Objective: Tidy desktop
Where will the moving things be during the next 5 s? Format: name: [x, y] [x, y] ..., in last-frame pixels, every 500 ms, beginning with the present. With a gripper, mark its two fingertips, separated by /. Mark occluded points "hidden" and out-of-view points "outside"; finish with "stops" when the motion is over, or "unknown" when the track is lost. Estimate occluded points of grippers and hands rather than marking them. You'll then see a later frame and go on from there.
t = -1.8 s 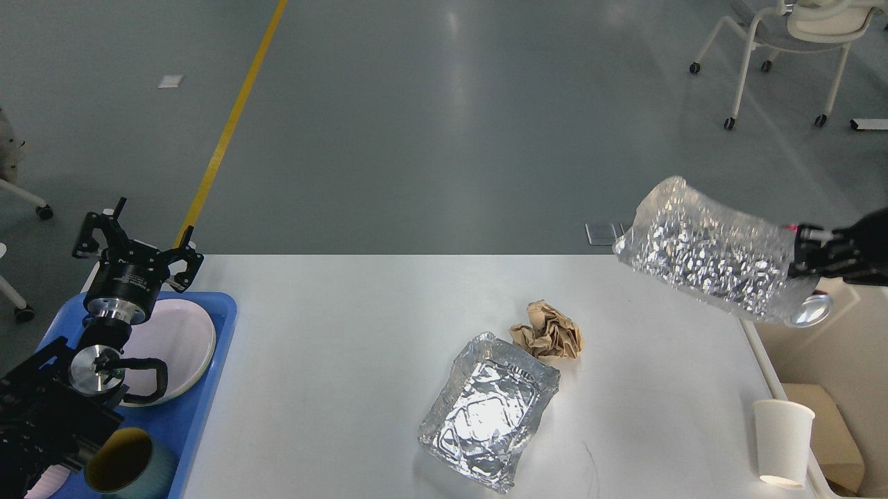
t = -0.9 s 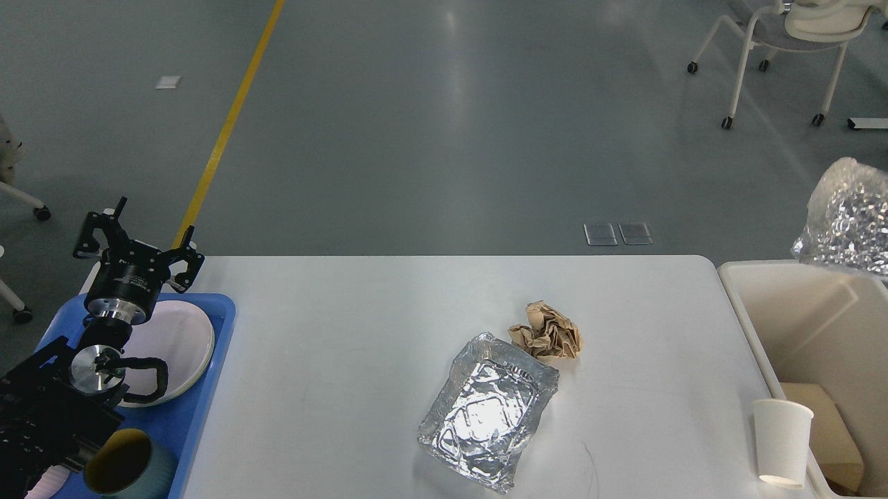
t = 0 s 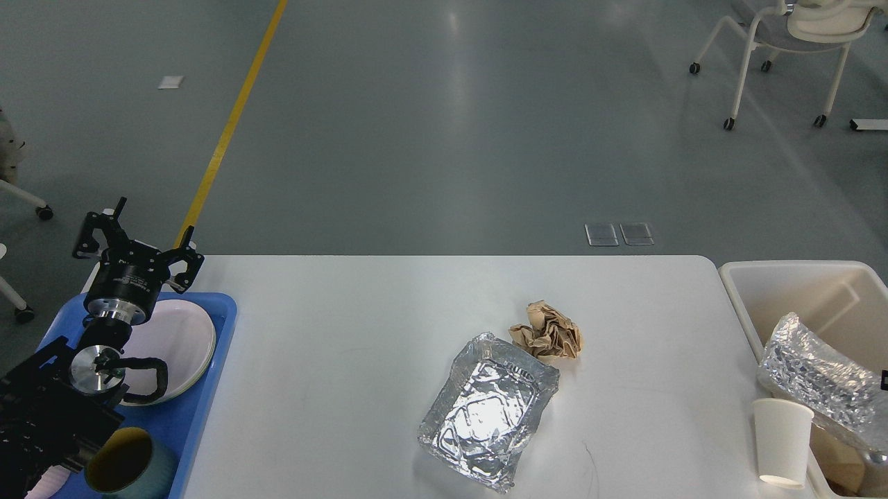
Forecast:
crumpled aluminum foil: [824, 384] [780, 374] [777, 367] hidden hidden hidden hidden hidden hidden hidden hidden
white paper cup: [783, 441] [783, 441] [783, 441] [783, 441] [783, 441] [783, 441] [782, 441] [776, 422] [799, 293] [844, 165] hidden
right gripper: [881, 378]/[887, 387] [849, 323]/[883, 337] [720, 232]/[800, 238] [711, 212]/[801, 215] [775, 363]/[851, 369] [747, 400]/[800, 410] [744, 416]/[788, 424] [746, 397]/[764, 403] [778, 267]/[797, 266] [823, 136]/[841, 133] outside

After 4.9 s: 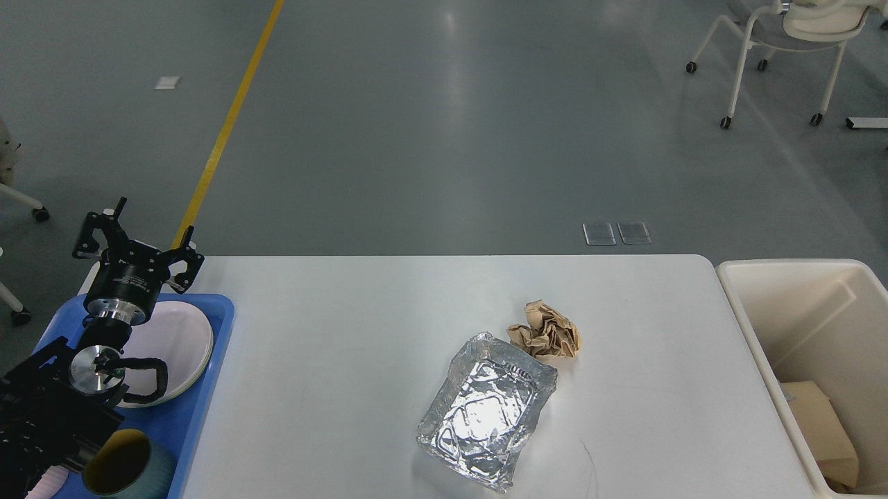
aluminum foil tray: [488, 410] [488, 410] [488, 410] [488, 410] [488, 410] [488, 410] [488, 410] [513, 395] [568, 275] [733, 232] [831, 328]
crumpled brown paper ball: [548, 333] [548, 333] [548, 333] [548, 333] [548, 333] [548, 333] [548, 333] [552, 323] [552, 299] [549, 302] [549, 308]
right gripper: outside [828, 367]/[846, 376] [816, 300]/[857, 308] [676, 180]/[755, 181] [565, 263]/[640, 272] [525, 369]/[566, 383] [515, 401]/[534, 410] [545, 384]/[555, 395] [624, 265]/[635, 272] [796, 208]/[802, 225] [857, 309]/[863, 322]

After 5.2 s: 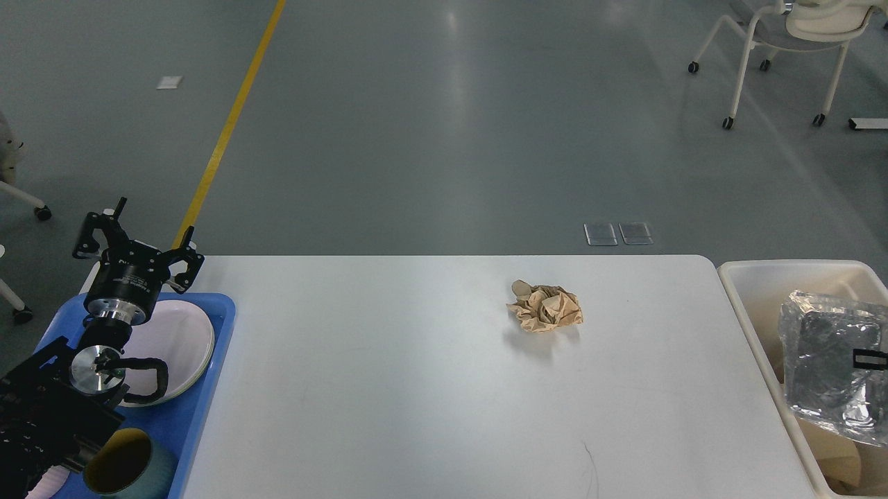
aluminum foil tray: [845, 369] [840, 418] [839, 449] [839, 449] [839, 449] [839, 449] hidden hidden [839, 449] stops
crumpled brown paper ball: [548, 308] [548, 308] [548, 308] [548, 308] [548, 308] [545, 310] [536, 318] [596, 274] [705, 190] [821, 225] [867, 328]
right gripper: [853, 358]/[860, 365] [843, 316]/[873, 325] [786, 185]/[851, 186] [661, 146]/[731, 146] [557, 267]/[589, 274] [537, 290]/[564, 303] [524, 304]/[543, 318] [591, 266]/[607, 270] [708, 180]/[728, 176] [818, 219]/[836, 220] [863, 331]/[872, 339]

